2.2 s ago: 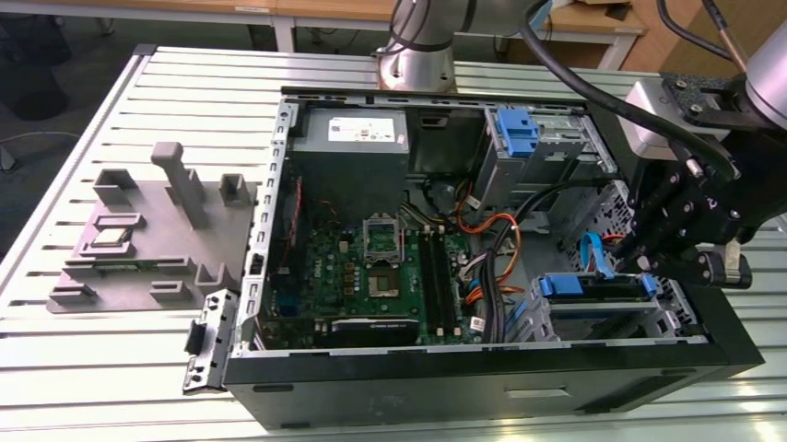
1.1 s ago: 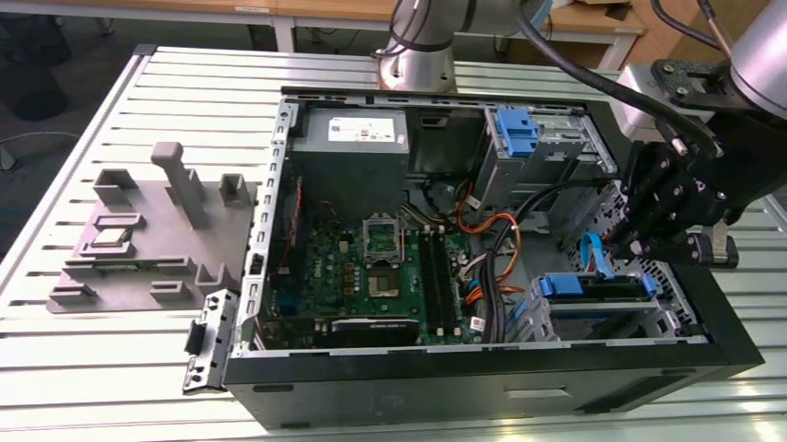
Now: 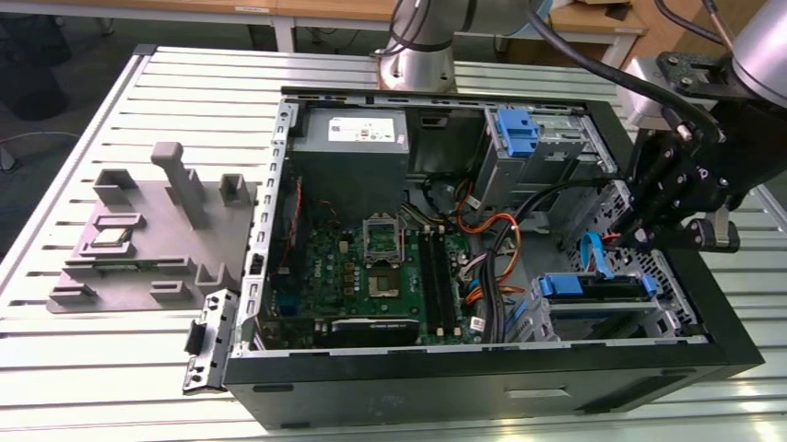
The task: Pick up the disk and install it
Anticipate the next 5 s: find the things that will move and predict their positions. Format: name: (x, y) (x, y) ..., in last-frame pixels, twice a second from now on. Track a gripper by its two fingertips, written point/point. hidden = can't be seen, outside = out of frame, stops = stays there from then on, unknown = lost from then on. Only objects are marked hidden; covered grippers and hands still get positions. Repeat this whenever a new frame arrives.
gripper: (620, 231)/(624, 243) (627, 231)/(631, 243) (632, 231)/(636, 243) (637, 232)/(641, 244) (642, 233)/(646, 245) (644, 234)/(648, 246) (642, 235)/(647, 247) (641, 237)/(645, 249) (636, 238)/(641, 250) (624, 240)/(628, 252) (620, 241)/(624, 253)

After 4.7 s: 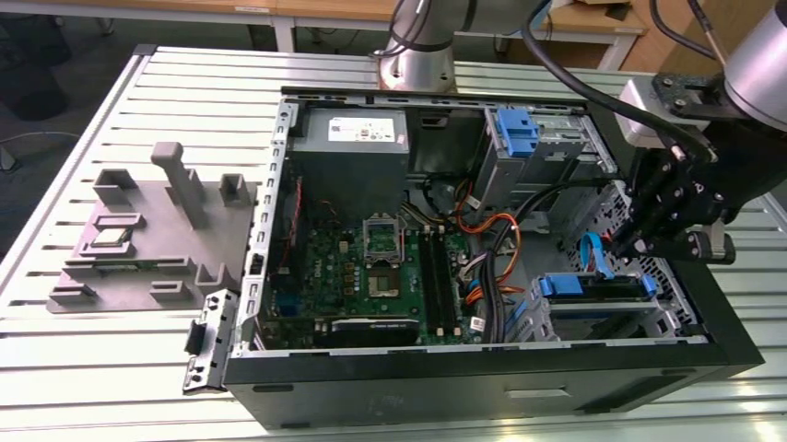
gripper: (621, 241)/(625, 253) (620, 241)/(624, 253) (620, 241)/(624, 252) (621, 244)/(623, 250) (621, 244)/(623, 250) (621, 244)/(623, 250) (623, 247)/(625, 253) (623, 248)/(625, 254) (623, 249)/(625, 255) (624, 251)/(626, 257) (626, 257)/(629, 263)

